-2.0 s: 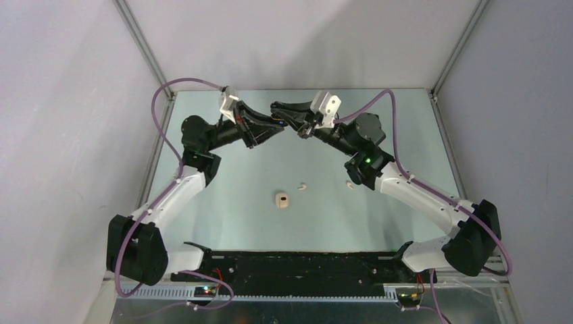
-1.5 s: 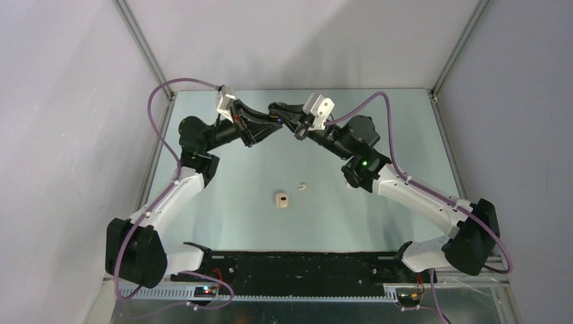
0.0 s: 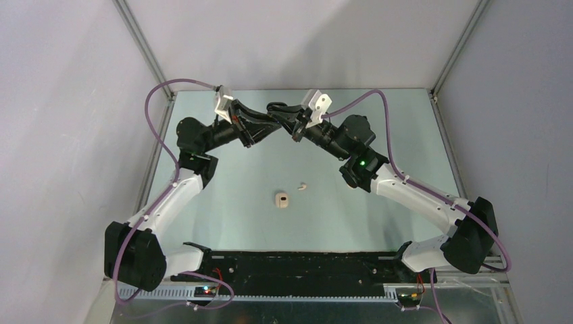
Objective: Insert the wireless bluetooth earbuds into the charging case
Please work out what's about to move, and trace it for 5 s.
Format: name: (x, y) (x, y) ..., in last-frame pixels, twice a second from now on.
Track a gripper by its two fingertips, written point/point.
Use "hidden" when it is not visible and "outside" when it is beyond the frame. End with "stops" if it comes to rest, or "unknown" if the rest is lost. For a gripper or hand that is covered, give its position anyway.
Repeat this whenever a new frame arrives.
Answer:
robot's right gripper: (270, 109)/(270, 109) (269, 109)/(269, 108) (269, 112)/(270, 111) (266, 117)/(268, 111) (263, 117)/(267, 109) (261, 118)/(266, 107) (261, 115)/(265, 104) (262, 111)/(267, 99) (261, 112)/(266, 99) (286, 103)/(290, 96) (280, 127)/(283, 121)

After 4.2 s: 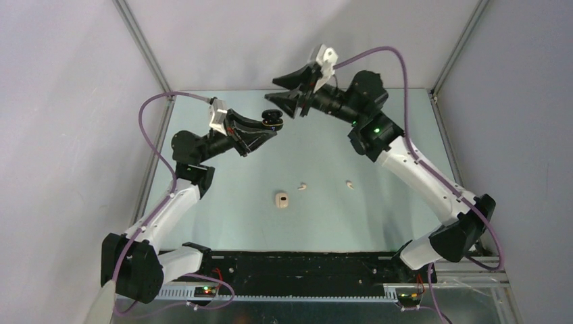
black charging case: (272, 119) (273, 120) (273, 120) (273, 121) (273, 121) (273, 121) (273, 121) (275, 128) stops
robot's left gripper: (275, 127)/(276, 131) (276, 128)/(277, 132) (275, 128)/(277, 132) (275, 128)/(277, 132) (275, 128)/(277, 132) (276, 130)/(277, 134) (275, 129)/(277, 132) (277, 134)/(278, 138) (278, 138)/(279, 142) stops
robot's right gripper: (266, 94)/(273, 81) (286, 119)/(288, 114) (276, 125)/(280, 118) (273, 122)/(277, 116) (270, 121)/(274, 115) (271, 117)/(271, 117) (269, 122)/(269, 122) (281, 112)/(283, 102) (276, 134)/(276, 124) (274, 141)/(275, 128) (271, 142)/(272, 131)

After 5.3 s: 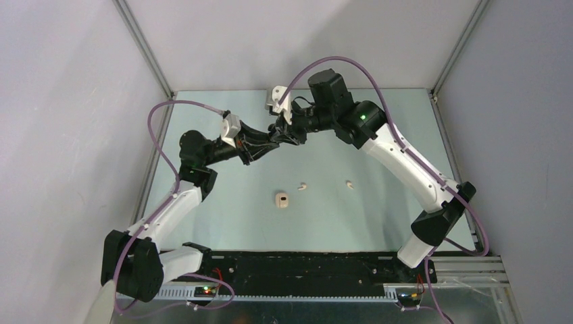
black charging case: (277, 132) (274, 128) (269, 117) (258, 108) (256, 107) (259, 110) (261, 110) (261, 107) stops
robot's left gripper: (278, 139)/(279, 143) (277, 136)/(278, 140) (272, 124)/(275, 127) (261, 116)/(264, 118) (259, 112)/(263, 114) (263, 114)/(267, 115) stops
robot's right gripper: (271, 138)/(271, 132) (271, 127)/(272, 125) (263, 101)/(265, 100) (263, 86)/(265, 85) (260, 85)/(262, 84) (253, 87)/(256, 86) (248, 99)/(251, 98) (253, 93)/(255, 92) stops

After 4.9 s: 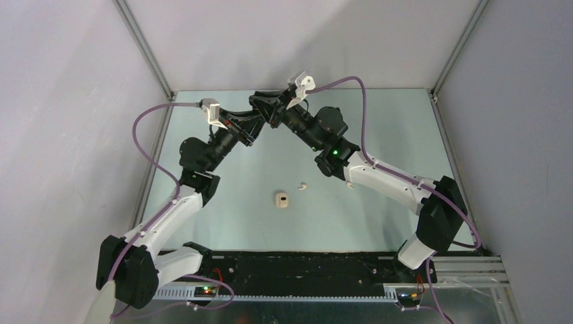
black charging case: (258, 104) (259, 105) (259, 105) (260, 106) (260, 105) (260, 104) (257, 100) (255, 99) (257, 100) (260, 100) (267, 114)
robot's left gripper: (265, 110)/(268, 112) (266, 112)/(269, 114) (267, 113)/(270, 114) (267, 113)/(270, 115) (267, 111)/(270, 113) (266, 110)/(269, 112) (263, 106)/(266, 109) (262, 106)/(265, 109) (262, 107)/(265, 109) (264, 108)/(267, 111) (268, 121)/(271, 125)
robot's right gripper: (252, 95)/(254, 93) (252, 98)/(254, 97) (253, 99)/(255, 97) (254, 98)/(256, 96) (254, 97)/(256, 96) (253, 97)/(257, 95) (250, 101)/(257, 95) (255, 96)/(257, 95) (251, 101)/(256, 95) (260, 109)/(271, 95) (289, 113)/(300, 91)

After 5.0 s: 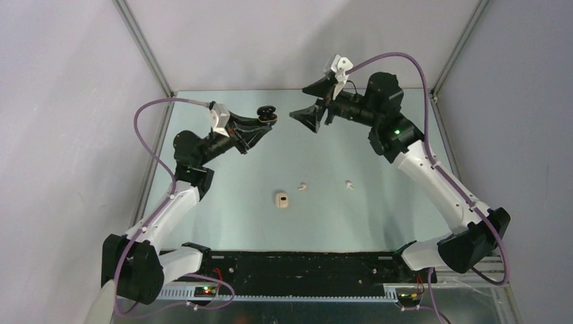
black charging case: (267, 115) (274, 131) (278, 130) (267, 147) (260, 158) stops
beige charging case: (282, 200) (282, 200) (282, 200) (282, 200) (282, 200) (282, 200) (280, 200) (278, 199) (278, 198) (279, 177) (280, 129)
robot's left gripper: (269, 122)/(271, 125) (274, 137)/(275, 141) (277, 133)/(279, 136) (268, 151)/(270, 151) (256, 164)/(268, 157) (214, 149)/(234, 140) (199, 157)/(221, 147) (202, 163)/(222, 152) (207, 162)/(225, 151) (222, 155)/(238, 147) (270, 126)/(279, 134)
robot's right gripper: (289, 114)/(301, 91) (276, 150)/(278, 129) (274, 154)/(278, 127) (300, 159)/(308, 139) (303, 188)/(300, 168) (293, 197)/(283, 180) (285, 204)/(273, 191) (283, 207)/(272, 194) (282, 205)/(276, 193) (282, 177)/(281, 166) (283, 134)/(286, 120)

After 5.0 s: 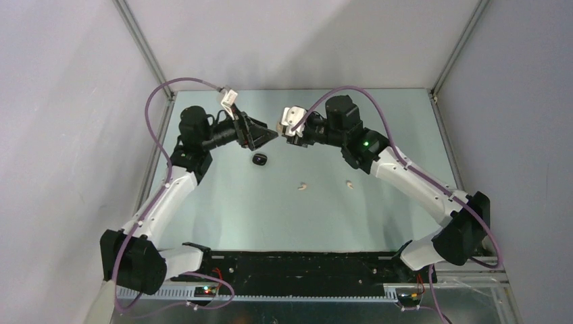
robot's left gripper: (268, 126)/(278, 133) (281, 130)/(284, 135) (284, 130)/(286, 133) (284, 132)/(286, 137) (282, 135)/(283, 141) (282, 139)/(283, 145) (281, 135)/(283, 145) stops
robot's right gripper: (283, 132)/(286, 118) (280, 138)/(283, 124) (279, 136)/(282, 123) (297, 143)/(301, 120) (286, 150)/(287, 134) (283, 142)/(283, 139) (283, 141)/(283, 136) (283, 141)/(284, 133) (287, 129)/(289, 120) (292, 127)/(295, 116) (329, 158)/(332, 148)

